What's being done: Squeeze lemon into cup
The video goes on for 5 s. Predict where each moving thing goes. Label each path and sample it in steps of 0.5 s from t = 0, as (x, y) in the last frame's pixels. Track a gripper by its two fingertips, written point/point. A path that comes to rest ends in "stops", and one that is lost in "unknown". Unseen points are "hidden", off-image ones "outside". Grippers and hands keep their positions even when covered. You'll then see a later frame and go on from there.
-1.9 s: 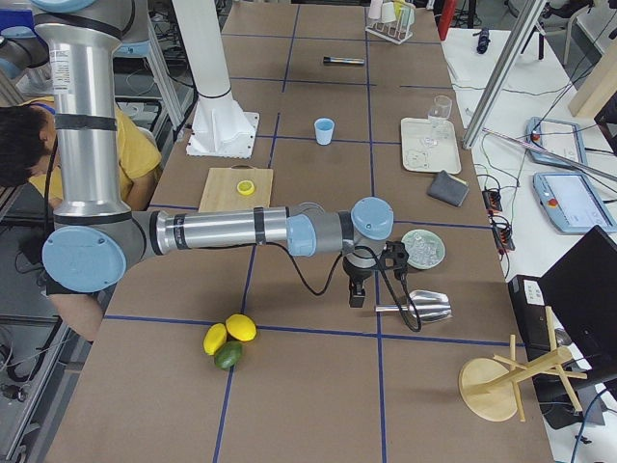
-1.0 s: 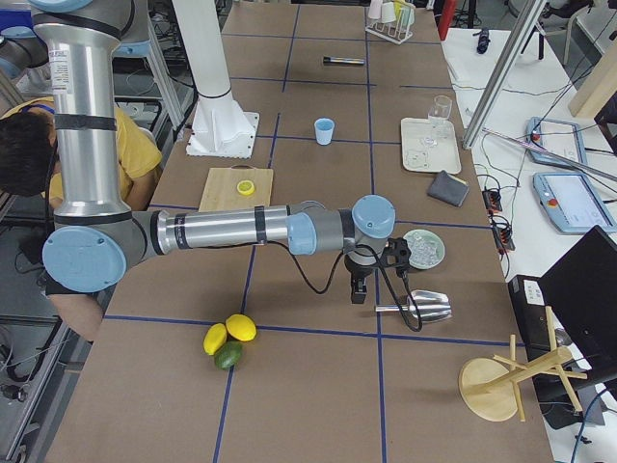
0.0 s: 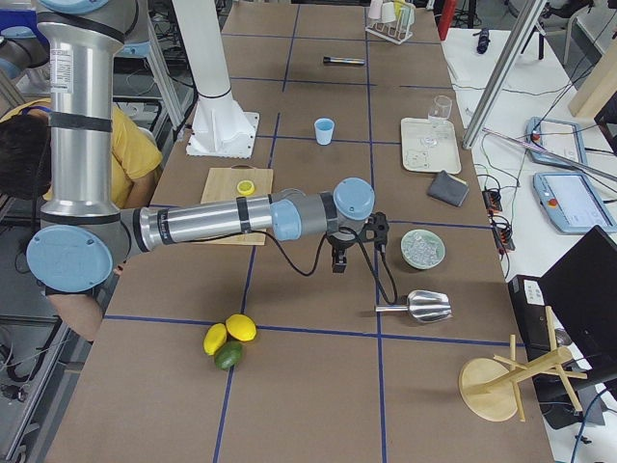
robot's right gripper: (336, 236)/(337, 266) (315, 208)/(316, 236) (292, 182)/(292, 206) (266, 175)/(263, 196) (251, 176)/(250, 196) (247, 177)/(247, 196) (247, 173)/(246, 191) (247, 177)/(246, 195) (246, 180)/(245, 196) (245, 182)/(244, 197) (244, 185)/(244, 196)

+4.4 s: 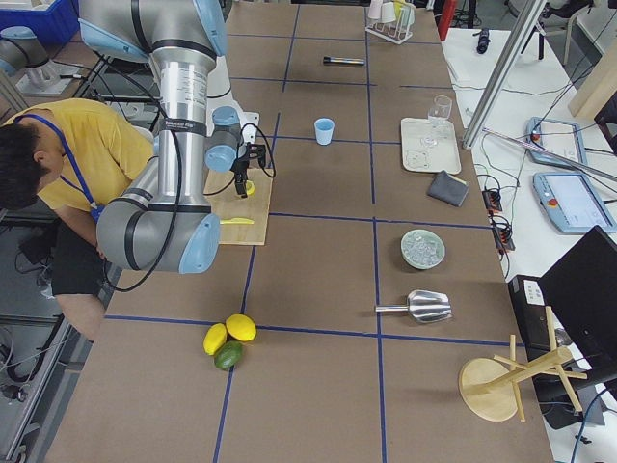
yellow lemon slice: (248, 187) (247, 186) (247, 185) (247, 183) (264, 164) (282, 144) (310, 124) (321, 119) (324, 122) hidden hidden
robot's right gripper: (245, 181)/(244, 197) (244, 184)/(244, 196) (243, 182)/(243, 193) (243, 182)/(242, 189) (252, 168)/(251, 175) (282, 142)/(281, 150) (314, 120)/(312, 129) (321, 114)/(320, 122) (325, 116)/(323, 125) (325, 113)/(322, 129) (329, 118)/(325, 136)

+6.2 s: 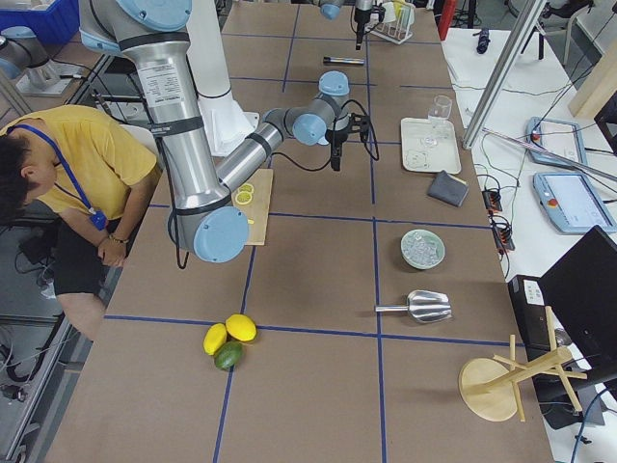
steel muddler with black tip: (343, 61) (343, 61) (343, 61) (343, 61) (344, 60) (349, 57) (354, 57) (350, 74) (344, 86) (337, 97) (332, 107)
robot's left gripper: (356, 41)/(355, 49) (353, 52)/(351, 62) (351, 56)/(350, 65) (350, 58)/(349, 64) (350, 60)/(350, 63) (356, 56)/(355, 59) (362, 57)/(360, 60) (357, 73)/(352, 75) (345, 85)/(339, 87) (340, 92)/(334, 95) (338, 100)/(332, 103)
robot's right gripper: (338, 149)/(336, 170) (338, 148)/(336, 168) (337, 148)/(336, 168) (337, 147)/(336, 168) (336, 144)/(334, 165) (334, 142)/(333, 163) (337, 145)/(335, 166) (344, 154)/(344, 175) (351, 169)/(352, 190) (354, 182)/(354, 204) (355, 184)/(354, 206)

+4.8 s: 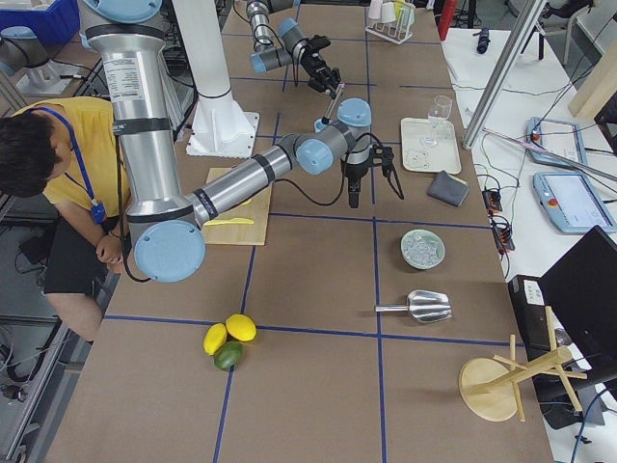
steel muddler with black tip: (334, 103) (330, 113) (331, 109) (333, 103) (339, 93) (349, 76) (360, 60) (359, 56) (353, 58) (347, 59) (344, 58)
robot's left gripper: (339, 96)/(333, 99) (336, 107)/(330, 109) (332, 114)/(327, 117) (333, 108)/(328, 111) (345, 78)/(339, 81) (363, 74)/(358, 78) (376, 58)/(372, 60) (368, 60)/(368, 63) (363, 62)/(363, 65) (353, 58)/(353, 61) (350, 57)/(350, 60)

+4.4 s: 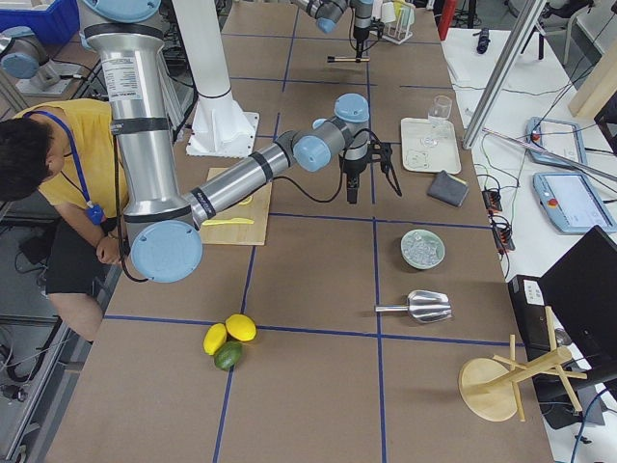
robot's left gripper: (355, 58)/(355, 62) (351, 57)/(351, 60) (349, 57)/(349, 60) (346, 60)/(346, 63) (345, 61)/(345, 64) (344, 62)/(344, 65) (344, 61)/(344, 66) (346, 57)/(345, 66) (354, 44)/(352, 52) (358, 17)/(356, 23) (358, 6)/(359, 13)
robot's right gripper: (354, 179)/(353, 202) (353, 175)/(352, 198) (352, 175)/(350, 199) (351, 176)/(350, 199) (351, 177)/(350, 200) (351, 177)/(350, 200) (351, 176)/(350, 199) (351, 176)/(350, 199) (353, 182)/(351, 206) (356, 196)/(355, 222) (363, 230)/(365, 259)

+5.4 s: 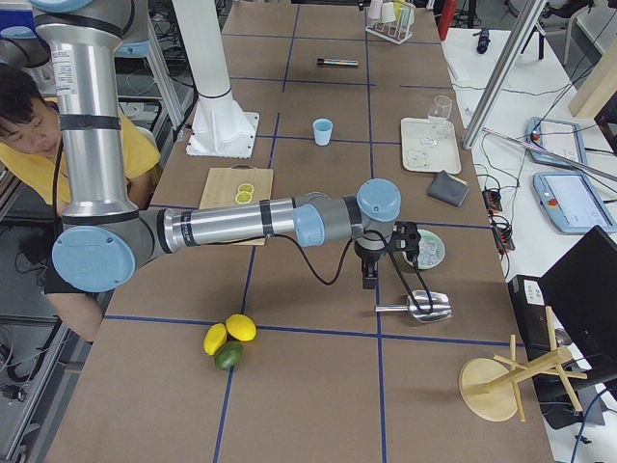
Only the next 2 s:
robot's left gripper: (356, 2)/(358, 10) outside/(352, 1) outside stops
robot's right gripper: (366, 252)/(367, 283) (365, 270)/(366, 303) (362, 279)/(364, 312) (360, 283)/(362, 315) (359, 283)/(361, 316)

